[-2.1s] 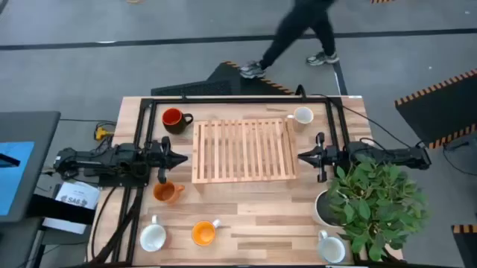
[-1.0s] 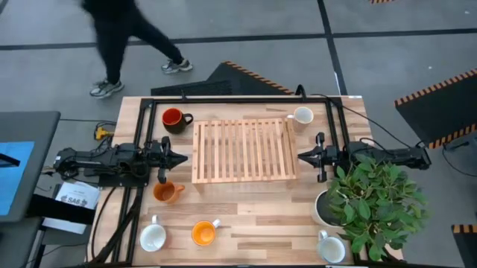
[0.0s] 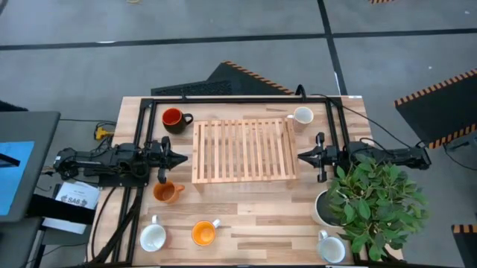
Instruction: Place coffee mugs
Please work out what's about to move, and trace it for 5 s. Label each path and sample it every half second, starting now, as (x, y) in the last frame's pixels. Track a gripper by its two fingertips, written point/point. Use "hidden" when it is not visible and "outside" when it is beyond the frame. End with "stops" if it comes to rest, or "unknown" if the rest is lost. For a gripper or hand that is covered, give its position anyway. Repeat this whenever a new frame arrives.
robot's left gripper: (187, 159)/(187, 159) (187, 159)/(187, 159) (187, 159)/(187, 159) (187, 159)/(187, 159) (187, 159)/(187, 159) (187, 158)/(187, 158) (184, 144)/(184, 144) (173, 116)/(175, 118) (173, 115)/(178, 119) (173, 119)/(178, 123) (170, 124)/(174, 128)

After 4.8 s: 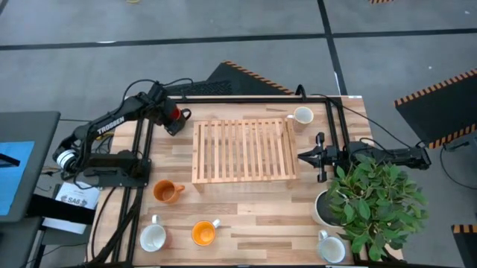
black mug with red interior: (174, 119) (162, 120) (162, 105) (187, 117) (196, 122) (199, 123) stops
robot's left gripper: (171, 120)/(176, 124) (167, 122)/(171, 124) (171, 109)/(171, 109) (193, 123)/(193, 123) (208, 142)/(208, 142) (208, 138)/(208, 139) (207, 130)/(207, 133) (209, 125)/(211, 132) (201, 106)/(203, 115) (192, 127)/(192, 136) (177, 128)/(177, 138)

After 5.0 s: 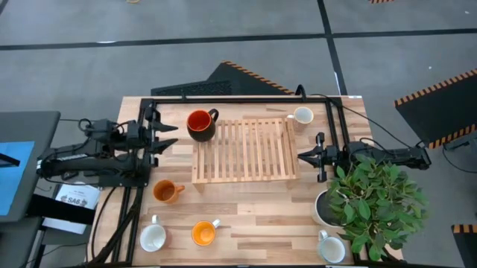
white mug with yellow rim: (302, 118) (302, 118) (302, 118) (302, 118) (302, 118) (302, 118) (304, 119) (301, 110) (282, 116) (260, 125) (241, 132)
robot's right gripper: (298, 157)/(298, 155) (298, 157)/(298, 155) (310, 136)/(310, 134) (314, 109)/(315, 109) (313, 113)/(321, 113) (306, 116)/(315, 116) (308, 117)/(313, 117) (310, 106)/(311, 106) (288, 99)/(289, 99) (252, 116)/(253, 115) (242, 122)/(243, 121)

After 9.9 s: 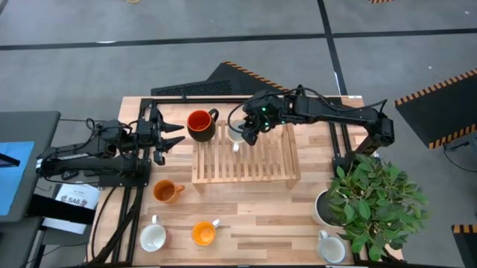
white mug with yellow rim: (238, 133) (237, 130) (236, 128) (236, 127) (236, 127) (236, 127) (236, 126) (235, 124) (233, 123) stops
robot's right gripper: (239, 128)/(242, 121) (238, 125)/(242, 119) (237, 119)/(241, 112) (238, 118)/(241, 110) (249, 114)/(252, 106) (250, 143)/(252, 136) (244, 145)/(244, 145) (244, 135)/(244, 135) (243, 131)/(243, 130) (244, 128)/(244, 127) (243, 137)/(243, 137)

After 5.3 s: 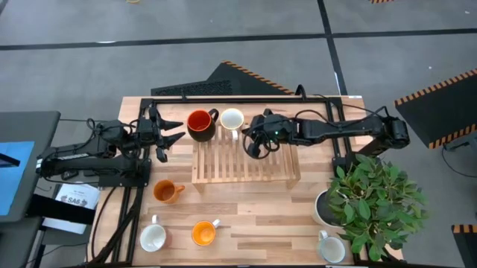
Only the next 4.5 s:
robot's left gripper: (183, 123)/(185, 132) (183, 123)/(185, 132) (183, 123)/(185, 132) (183, 123)/(185, 132) (183, 124)/(185, 133) (175, 142)/(171, 152) (177, 186)/(172, 194) (172, 171)/(172, 179) (169, 178)/(169, 185) (169, 178)/(170, 186)
robot's right gripper: (242, 132)/(242, 132) (241, 128)/(241, 128) (250, 135)/(250, 135) (262, 126)/(262, 126) (276, 119)/(277, 119) (275, 120)/(276, 118) (272, 122)/(276, 115) stops

